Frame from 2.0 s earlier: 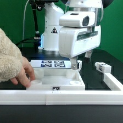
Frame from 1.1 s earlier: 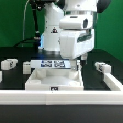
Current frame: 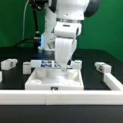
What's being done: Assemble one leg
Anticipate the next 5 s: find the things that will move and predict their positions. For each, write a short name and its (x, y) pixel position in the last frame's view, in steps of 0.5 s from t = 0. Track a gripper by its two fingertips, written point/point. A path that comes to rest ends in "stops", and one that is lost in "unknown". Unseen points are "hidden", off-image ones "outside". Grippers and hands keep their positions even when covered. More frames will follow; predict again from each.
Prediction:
white square tabletop: (56, 80) (56, 80) (55, 80) (55, 80) (56, 80) (65, 81) (77, 81) (84, 82) stops
gripper: (64, 72)/(67, 66) (61, 78)/(62, 72) (59, 78)/(61, 74) (60, 76)/(60, 75) (60, 76)/(60, 75) (67, 76)/(66, 76) (76, 76)/(76, 76) (84, 78)/(83, 77) (85, 80)/(82, 75) (85, 81)/(81, 74) (87, 72)/(85, 66)

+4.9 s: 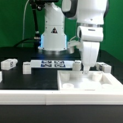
gripper: (86, 74)/(84, 68) (88, 69)/(88, 65) (91, 68)/(97, 65) (100, 67)/(113, 65) (102, 67)/(117, 66) (101, 67)/(116, 66) (100, 67)/(115, 66) (100, 67)/(114, 67) (98, 69)/(112, 68) (100, 68)/(113, 68) (103, 68)/(110, 68)

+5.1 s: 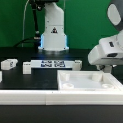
white table leg with tags: (104, 67) (102, 61) (103, 58) (104, 52) (108, 57) (106, 54) (103, 60) (105, 61) (106, 64) (111, 68) (112, 69)
gripper: (103, 68)/(110, 68) (102, 61)/(108, 61) (102, 56)/(109, 56) (103, 51)/(110, 50) (106, 53)/(114, 52) (103, 48)/(111, 47) (99, 56)/(106, 55) (102, 55)/(110, 55) (101, 57)/(110, 57) (107, 63)/(115, 63) (109, 62)/(117, 61)

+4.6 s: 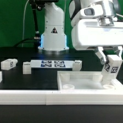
white table leg with tags: (111, 69) (112, 69) (112, 69) (112, 71) (112, 74) (112, 74) (109, 75) stops
gripper: (108, 63)/(116, 63) (109, 60)/(118, 60) (108, 62)/(117, 62) (109, 64)/(118, 64) (109, 68)/(117, 67) (108, 69)/(117, 68) (103, 69)/(122, 68) (100, 65)/(120, 64) (99, 68)/(119, 66) (100, 70)/(120, 67) (102, 70)/(119, 67)

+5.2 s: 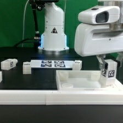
gripper: (106, 69)/(115, 68) (106, 69)/(115, 68) (105, 68)/(117, 69) (104, 68)/(114, 70) (101, 67)/(119, 71) (99, 68)/outside (104, 69)/outside (104, 71)/(122, 68) (109, 70)/(117, 69) (107, 70)/(117, 70) (105, 69)/(116, 71)

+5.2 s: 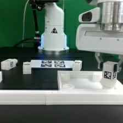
gripper: (104, 69)/(115, 71) (101, 69)/(120, 72) (101, 70)/outside (103, 71)/outside (103, 72)/(121, 69) (108, 71)/(116, 69) (107, 70)/(117, 70) (106, 70)/(117, 72) (106, 70)/(115, 72) (100, 69)/(122, 74) (101, 69)/outside

